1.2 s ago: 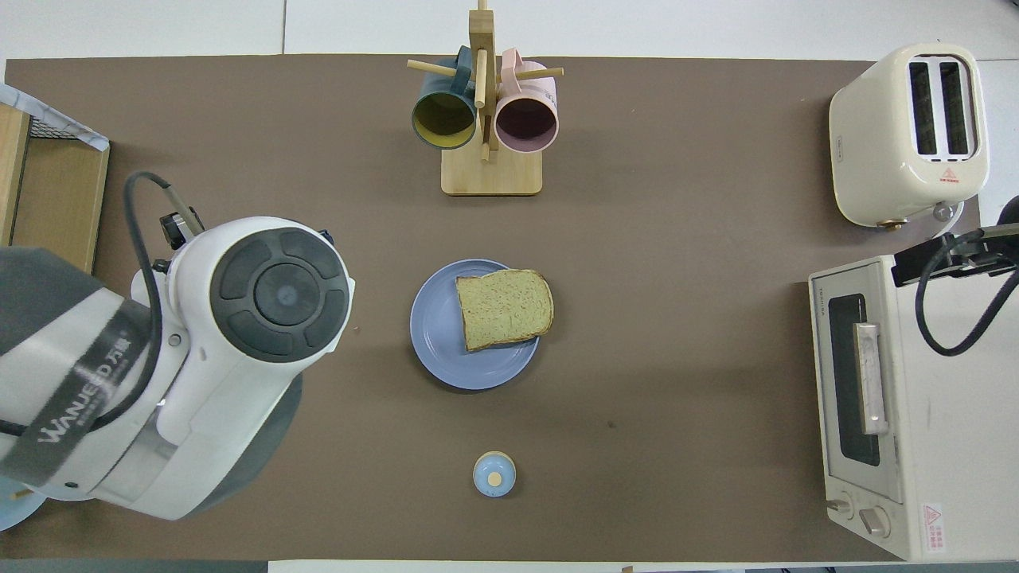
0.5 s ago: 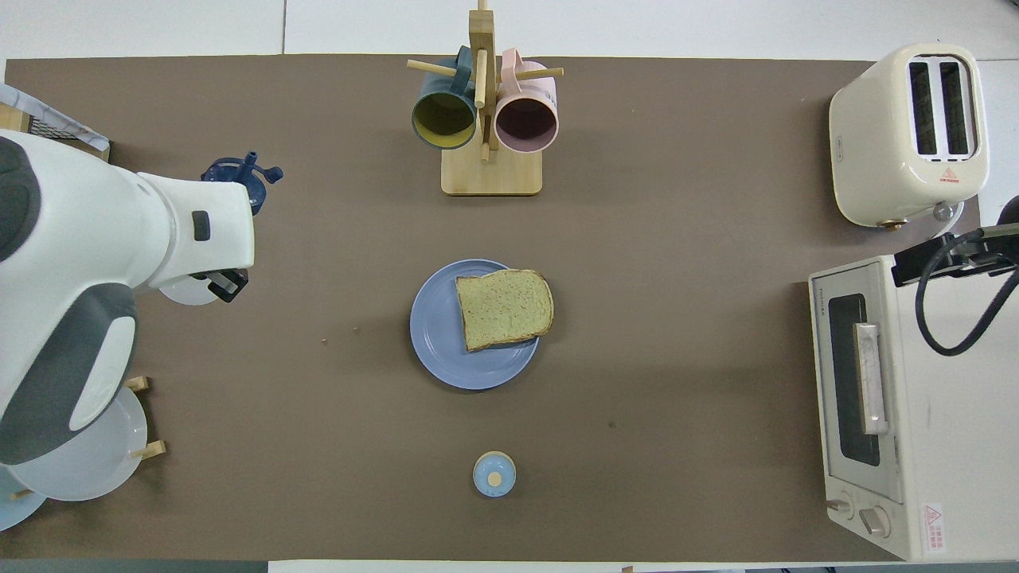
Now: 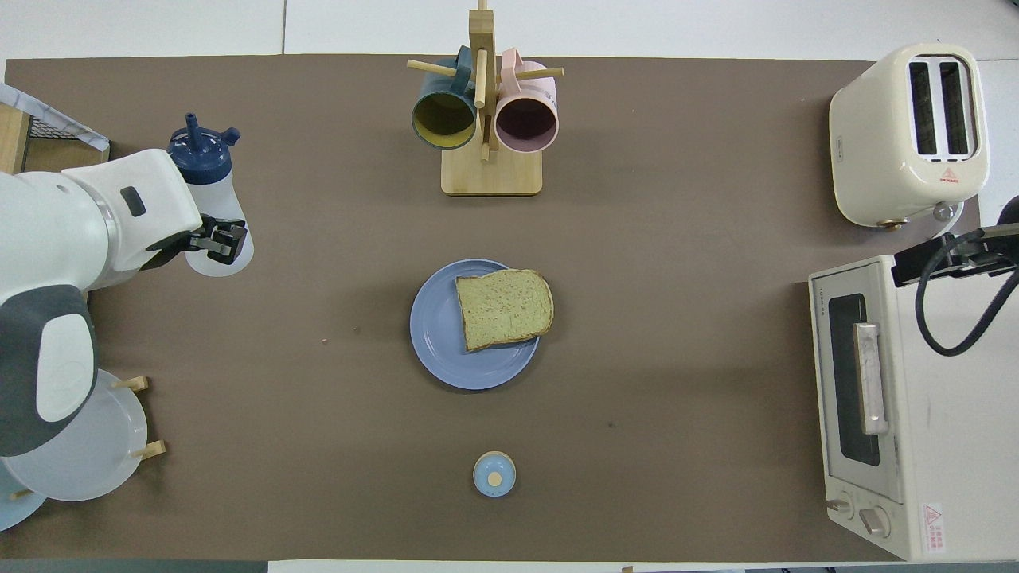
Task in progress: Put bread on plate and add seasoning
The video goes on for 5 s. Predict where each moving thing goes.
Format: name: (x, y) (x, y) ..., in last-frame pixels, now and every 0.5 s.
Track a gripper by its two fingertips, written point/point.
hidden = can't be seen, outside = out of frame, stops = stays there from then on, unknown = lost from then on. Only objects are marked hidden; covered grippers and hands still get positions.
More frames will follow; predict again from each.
seasoning bottle with blue cap: (212, 204) (224, 206) (248, 207) (281, 209) (301, 216) (308, 222) (310, 226) (317, 237) stops
robot's left gripper: (235, 225)/(199, 212) (251, 215)/(215, 211) (278, 213)/(246, 212) (308, 208)/(279, 207) (325, 217)/(298, 216) (329, 224)/(303, 221) (330, 229)/(305, 226) (336, 235)/(299, 231) (344, 248)/(291, 241) (345, 261)/(291, 253) (346, 280)/(291, 271)

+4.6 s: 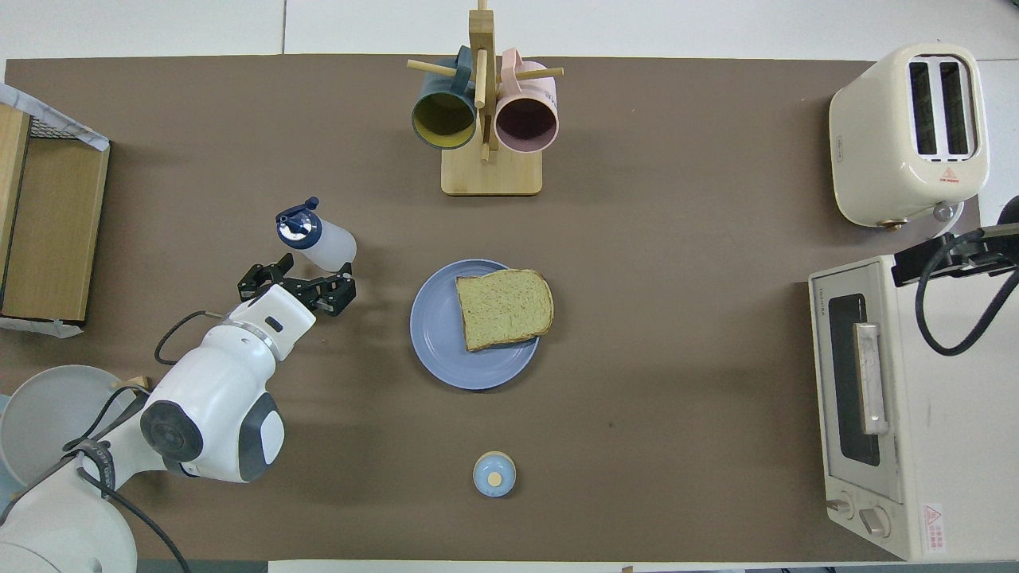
robot's left gripper: (343, 264)/(289, 257) (356, 283)/(300, 273) (410, 302)/(355, 290) (429, 288)/(372, 277) (410, 273)/(344, 264) (316, 253)/(243, 250) (228, 248)/(147, 241) (139, 285)/(57, 274) (113, 285)/(34, 277) (95, 261)/(8, 251) (112, 277)/(27, 269)

